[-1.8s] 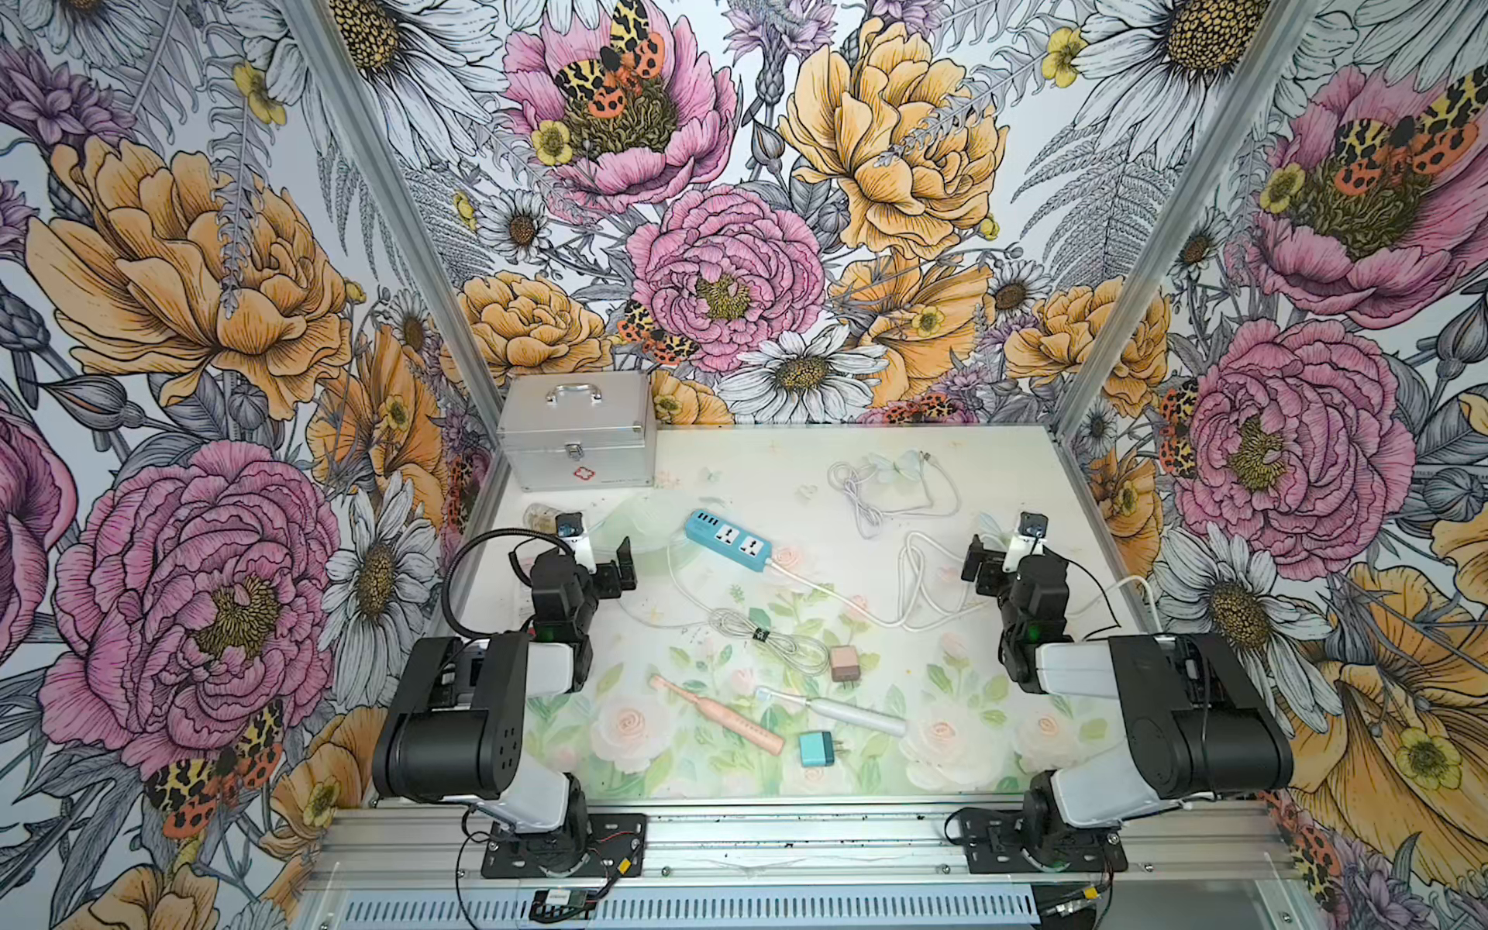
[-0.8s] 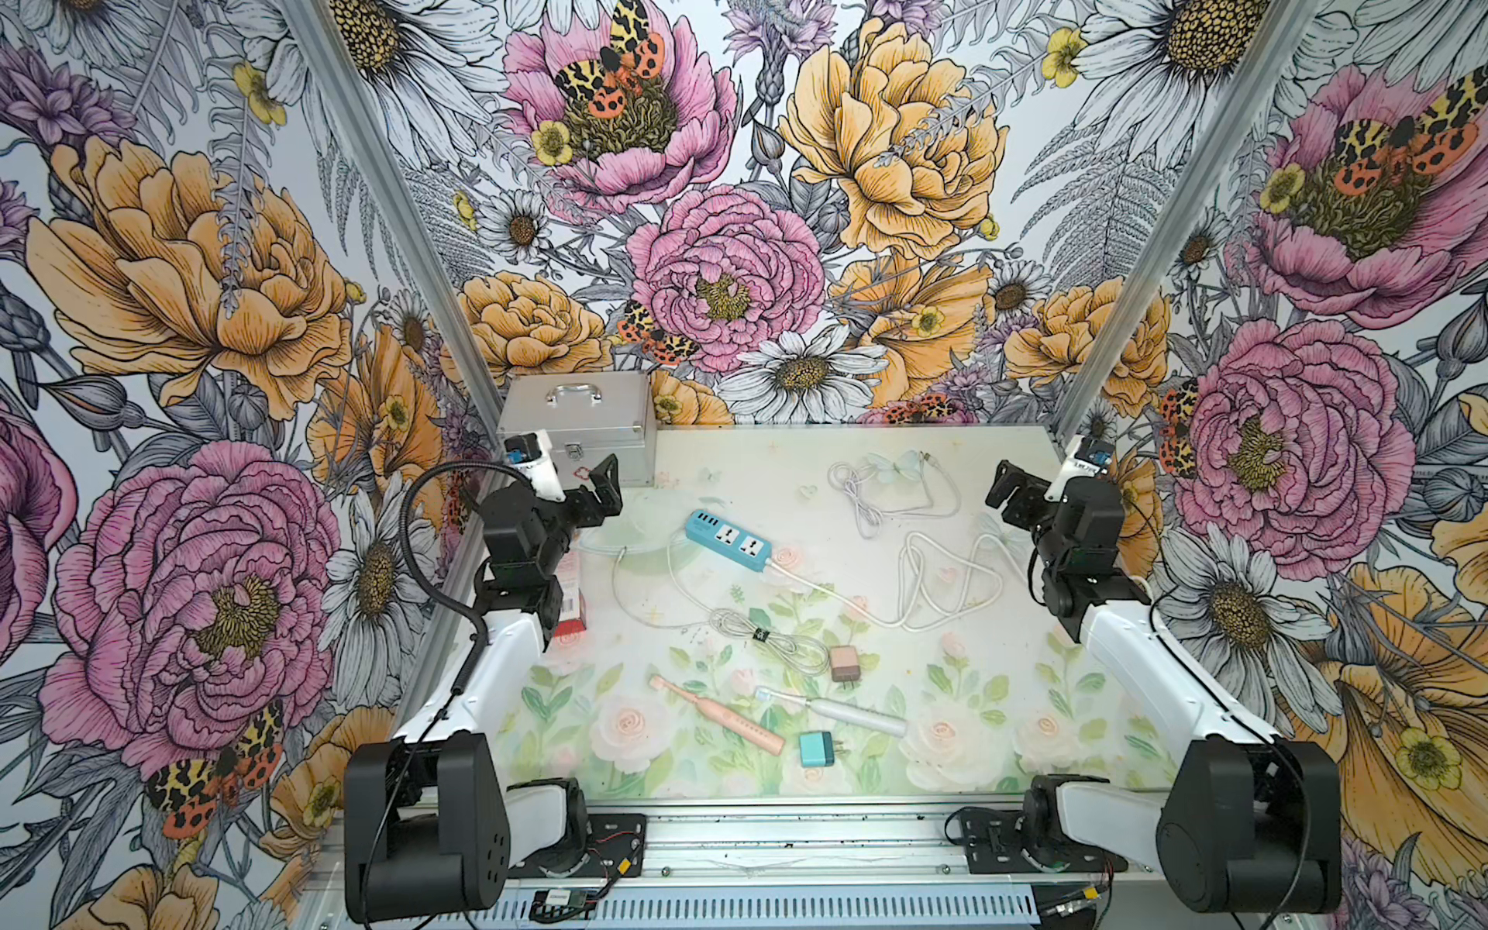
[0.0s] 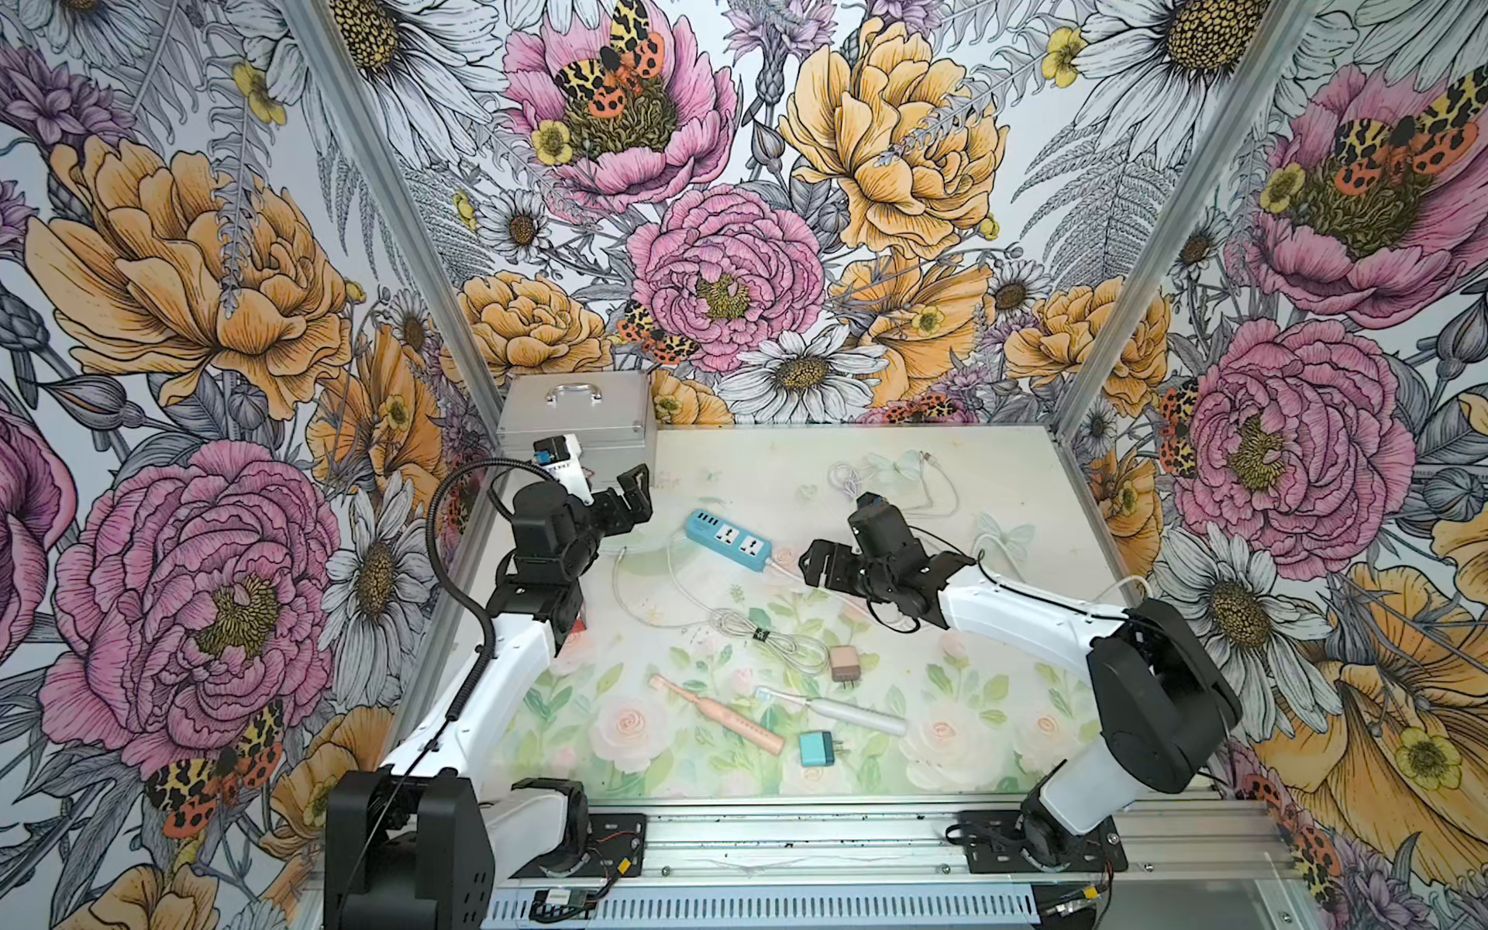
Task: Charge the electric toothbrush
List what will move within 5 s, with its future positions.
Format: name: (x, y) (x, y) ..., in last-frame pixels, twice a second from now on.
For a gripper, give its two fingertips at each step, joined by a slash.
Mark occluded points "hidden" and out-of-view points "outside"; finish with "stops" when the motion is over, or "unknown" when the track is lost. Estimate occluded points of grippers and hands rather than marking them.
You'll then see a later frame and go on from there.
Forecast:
blue power strip: (728, 539) (728, 539) (748, 539) (773, 543) (780, 545) (790, 552) (814, 565) (837, 578) (851, 586) hidden (851, 581)
robot's left gripper: (592, 482)/(645, 470) (545, 501)/(603, 476) (551, 500)/(611, 478) (749, 473)/(797, 497) (782, 506)/(816, 535) (783, 541)/(813, 573) (805, 556)/(825, 569) (847, 559)/(873, 564) (836, 562)/(880, 567) (848, 632)/(900, 643) (826, 655)/(877, 660)
robot's right gripper: (802, 561)/(851, 574) (787, 585)/(836, 600) (820, 566)/(866, 587) (874, 558)/(920, 583) (890, 554)/(938, 577) (891, 557)/(939, 579) (905, 558)/(953, 582) (905, 565)/(953, 589) (906, 575)/(954, 600) (913, 595)/(962, 620) (927, 600)/(976, 627)

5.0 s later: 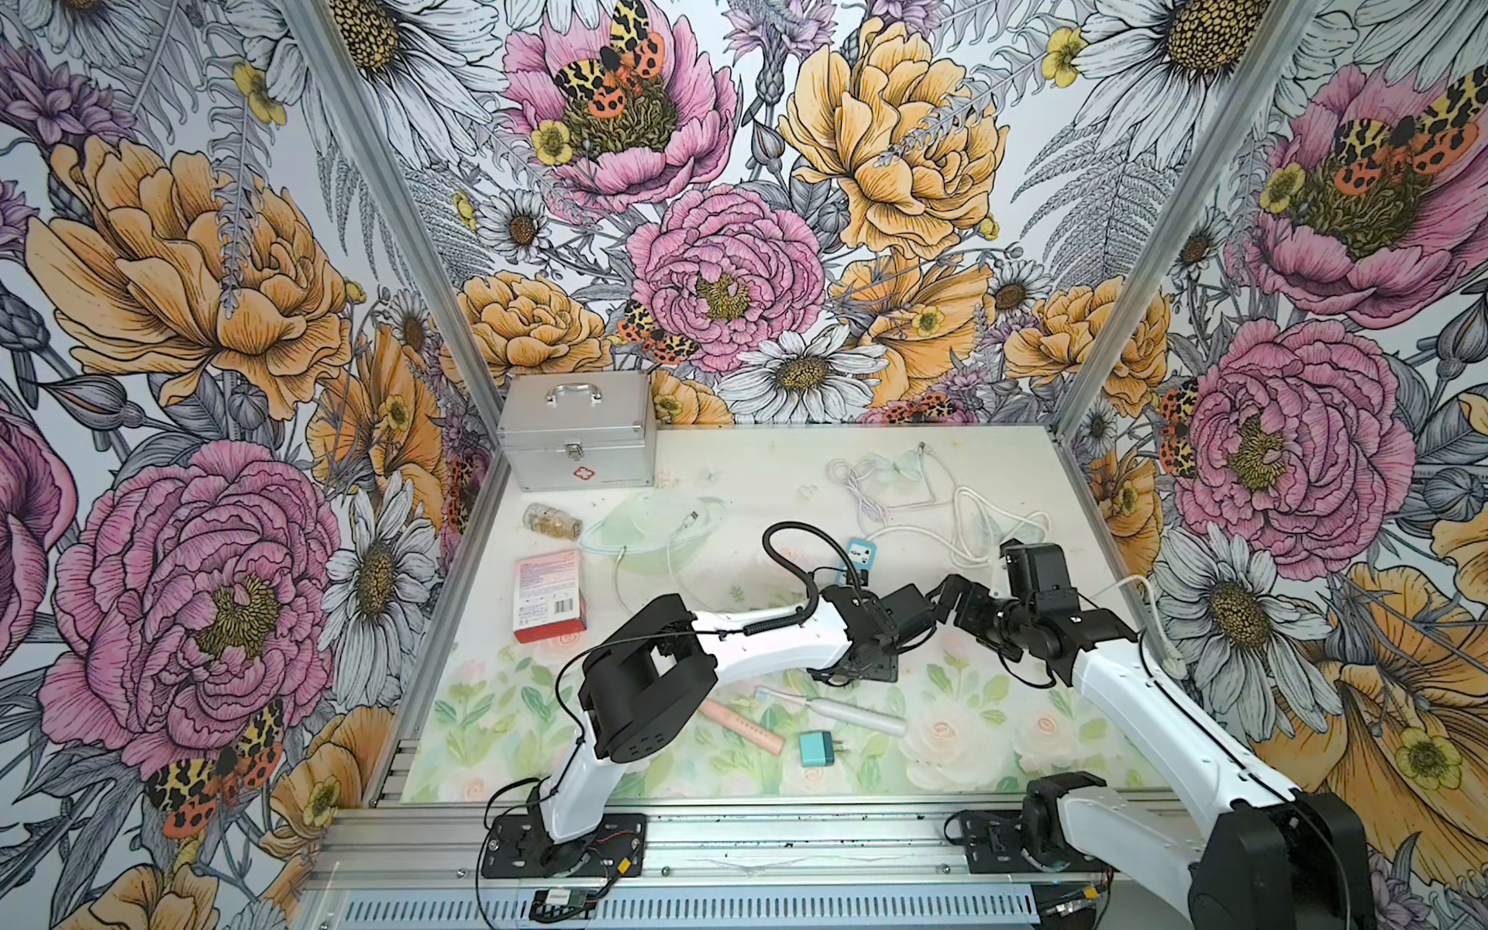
pink charger cube: hidden hidden hidden hidden (870, 621) hidden (886, 586) hidden hidden hidden hidden
robot's left gripper: (826, 655)/(877, 660) (830, 663)/(862, 666) (836, 651)/(861, 658) (816, 610)/(835, 626) (863, 608)/(875, 633) (867, 598)/(878, 623) (796, 551)/(840, 581) (798, 580)/(824, 584) (815, 582)/(829, 583) (832, 596)/(843, 598) (834, 597)/(846, 598)
robot's right gripper: (927, 600)/(976, 627) (931, 601)/(975, 627) (919, 608)/(954, 628) (897, 598)/(921, 619) (866, 600)/(883, 612) (858, 605)/(868, 610) (885, 559)/(898, 567) (862, 542)/(877, 548) stops

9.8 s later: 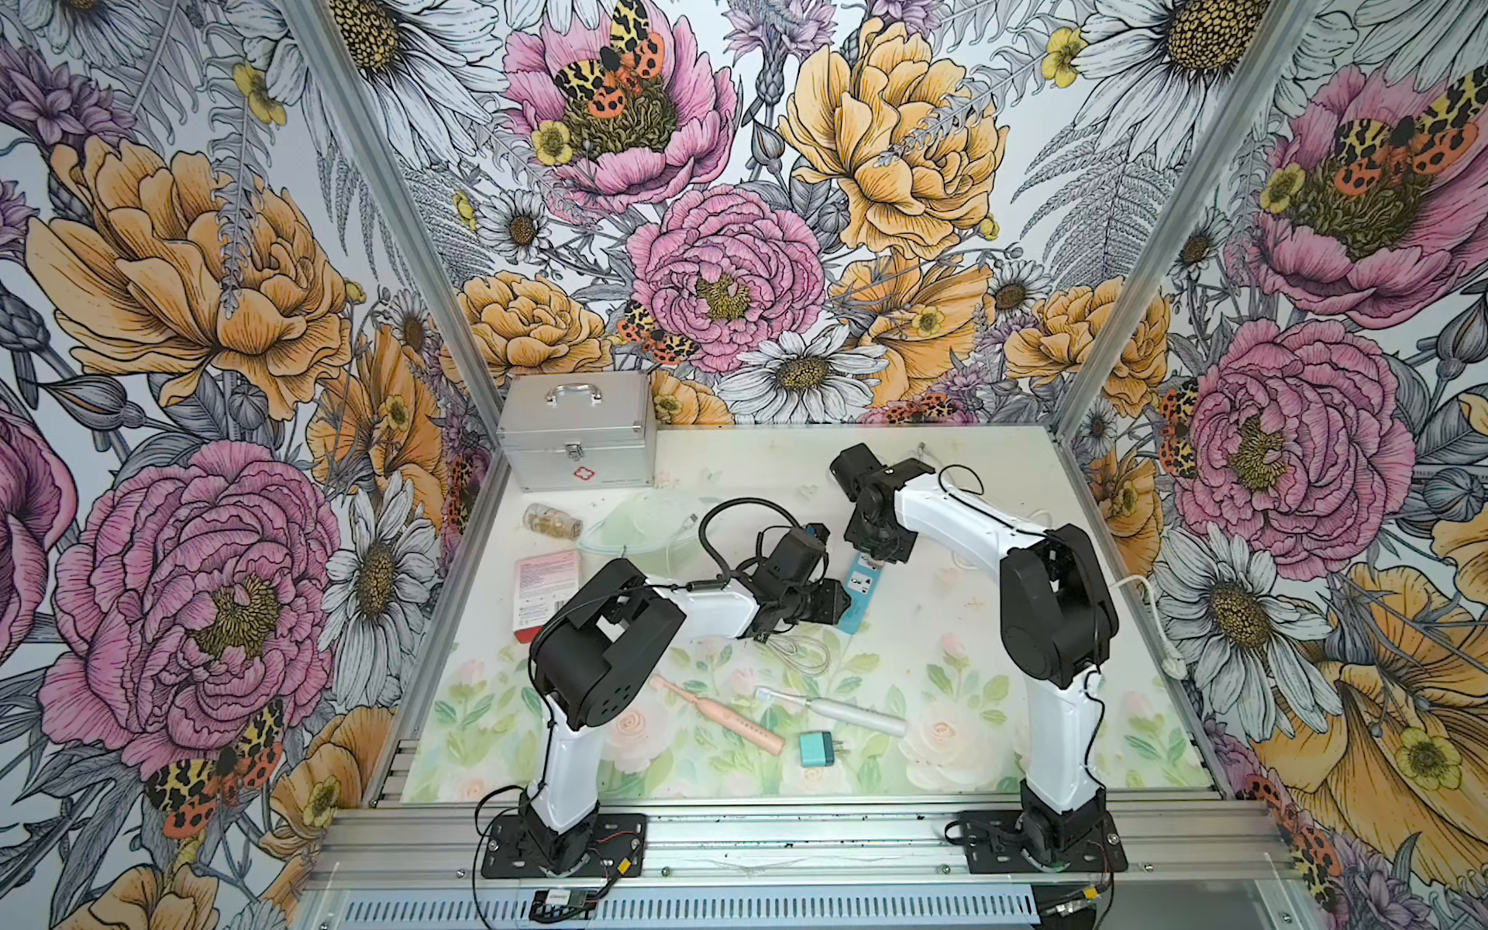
white charging cable: (732, 625) (732, 625) (732, 625) (732, 625) (732, 625) (732, 625) (732, 625) (730, 614) (723, 537) (723, 549) (728, 553)
robot's left gripper: (837, 602)/(851, 604) (844, 609)/(859, 611) (823, 574)/(852, 577) (782, 550)/(834, 555) (741, 551)/(797, 552) (663, 581)/(703, 570) (670, 577)/(682, 573) (684, 535)/(685, 535) (721, 436)/(721, 437) (734, 476)/(735, 477) (747, 476)/(747, 477)
robot's right gripper: (875, 546)/(889, 551) (873, 551)/(888, 555) (874, 553)/(889, 557) (875, 551)/(890, 556) (875, 530)/(921, 544) (822, 541)/(866, 538) (823, 543)/(858, 538) (828, 519)/(858, 513) (814, 466)/(836, 454) (825, 472)/(843, 457) (799, 468)/(812, 456)

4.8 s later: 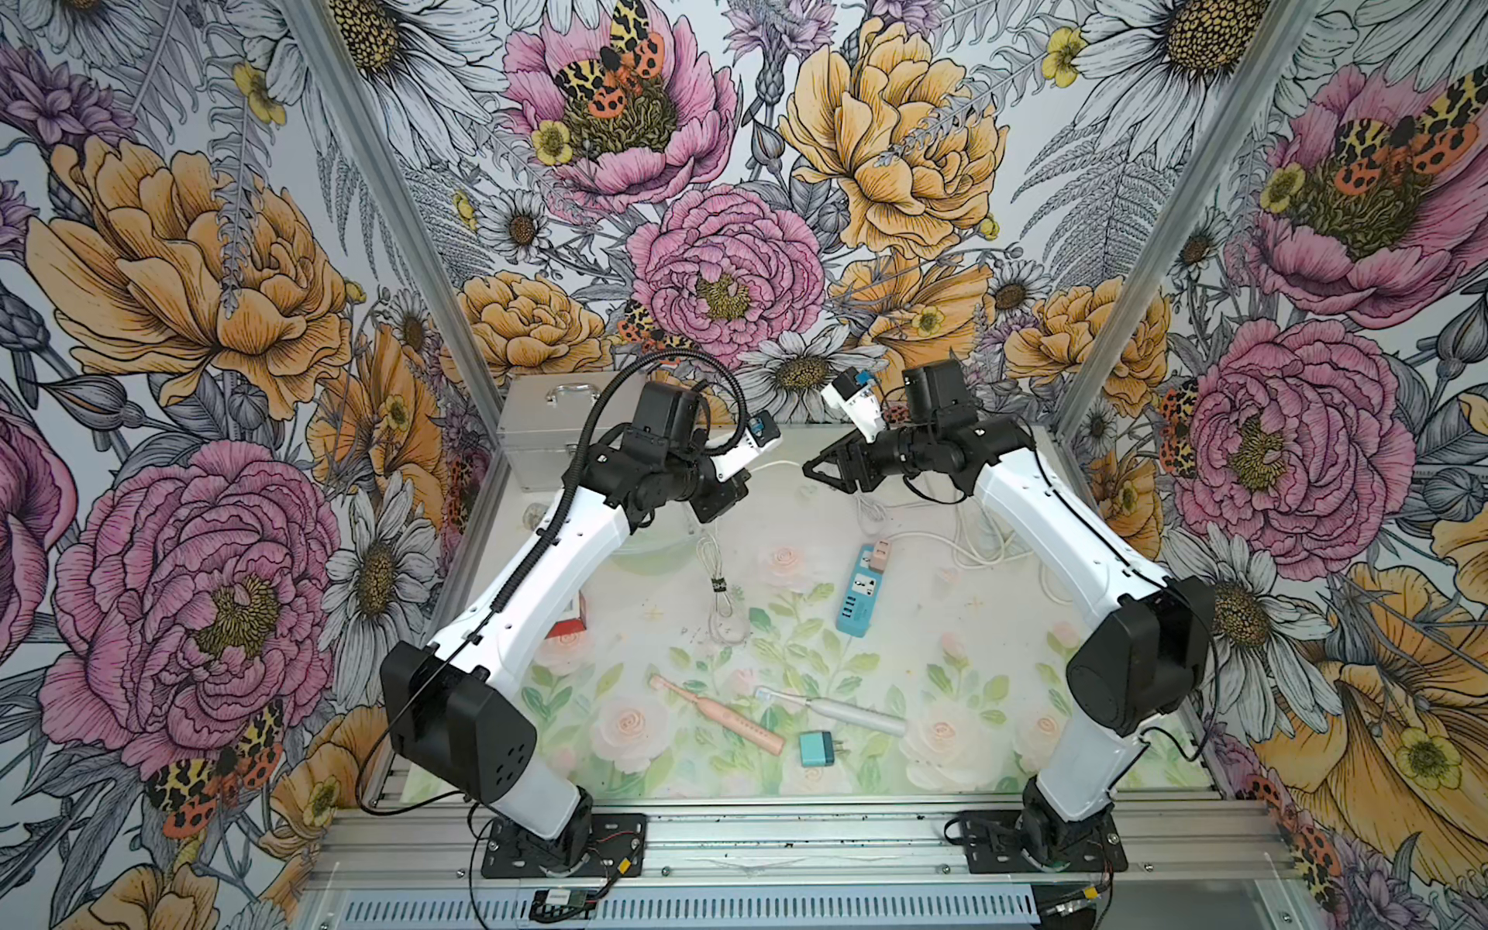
white charging cable: (728, 553) (728, 551) (728, 558) (741, 573) (743, 575) (742, 574) (743, 576) (745, 578) (753, 578) (760, 578) (766, 579)
robot's left gripper: (746, 476)/(746, 477) (747, 473)/(747, 474) (748, 471)/(751, 476) (738, 504)/(770, 520) (780, 522)/(805, 529) (791, 509)/(811, 515) (798, 514)/(810, 518) (804, 524)/(810, 527) (822, 530)/(827, 534) (825, 528)/(830, 533) (824, 524)/(839, 537)
robot's right gripper: (805, 470)/(821, 456) (797, 486)/(806, 478) (797, 498)/(799, 497) (789, 497)/(791, 497) (777, 486)/(779, 487) (777, 481)/(779, 481) (781, 488)/(782, 489) (789, 497)/(791, 498) (806, 500)/(812, 503) (817, 504)/(822, 507) (828, 514)/(829, 514)

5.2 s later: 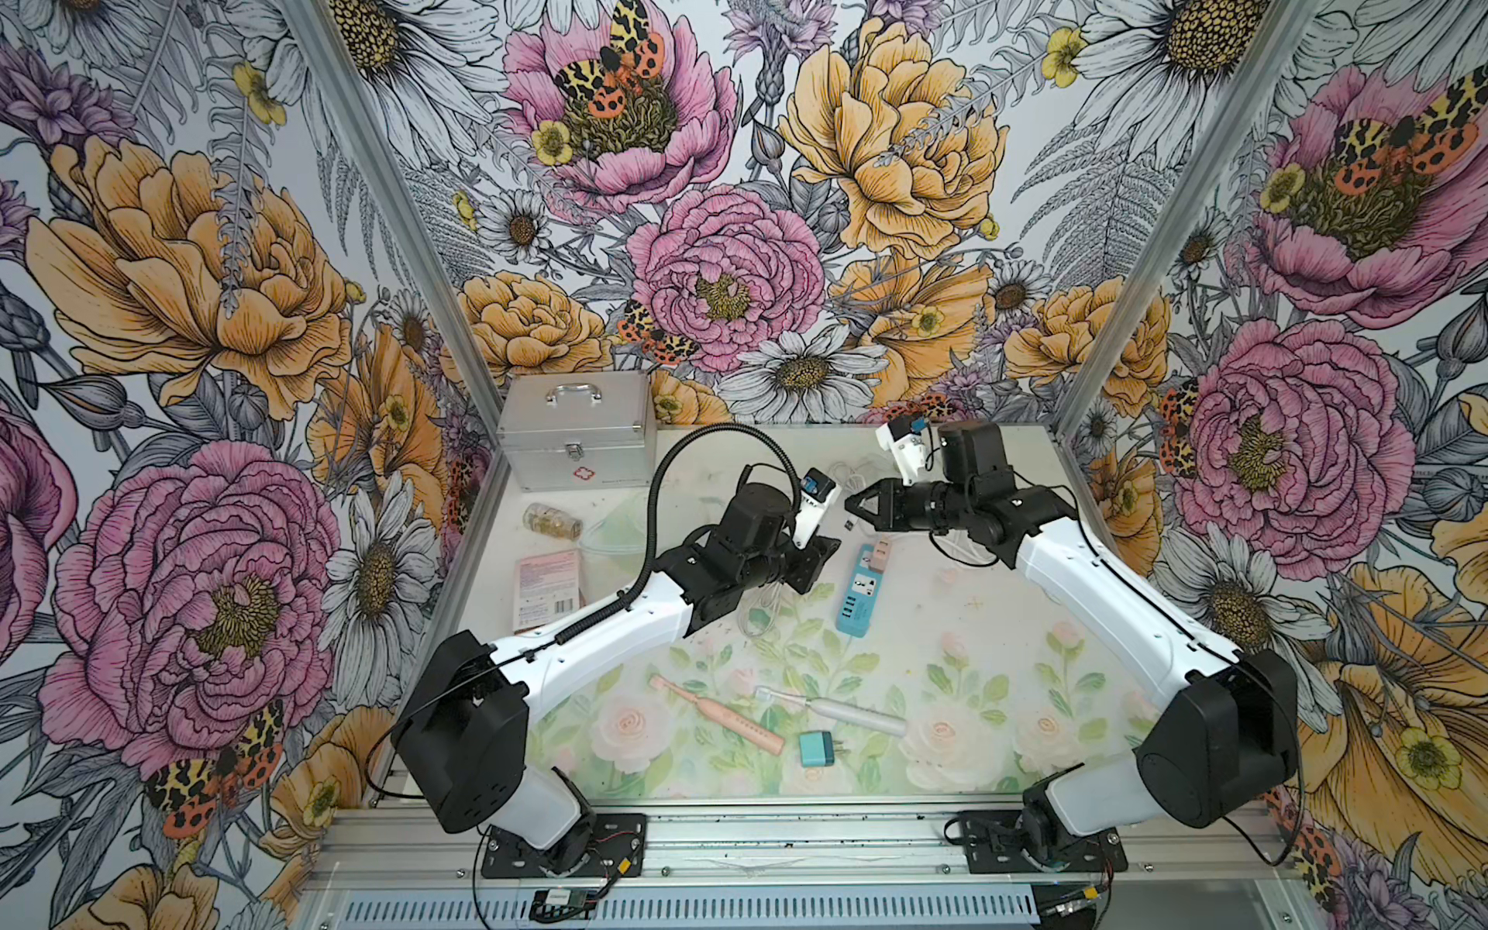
blue power strip: (863, 588) (863, 588) (863, 591) (863, 593) (842, 604) (821, 616) (814, 618) (810, 621) (806, 623) stops
pink charger cube: (879, 556) (879, 556) (879, 556) hidden hidden (842, 586) (839, 585) (838, 588) (834, 590) stops
white charging cable: (770, 579) (784, 572) (802, 549) (788, 537) (781, 535) stops
robot's left gripper: (820, 531)/(838, 546) (800, 546)/(821, 556) (843, 576)/(872, 588) (843, 582)/(878, 597) (818, 597)/(843, 607) (803, 615)/(828, 629) (796, 609)/(828, 627) (790, 625)/(817, 640) (791, 627)/(815, 641) (782, 632)/(806, 646) (771, 635)/(796, 649)
robot's right gripper: (848, 504)/(850, 504) (878, 516)/(880, 515) (887, 515)/(889, 513) (888, 506)/(889, 505) (875, 515)/(877, 514) (832, 533)/(834, 532) (834, 556)/(836, 554) (833, 562)/(834, 561) (831, 566)/(832, 564) (818, 573)/(820, 571) (815, 576)/(817, 575)

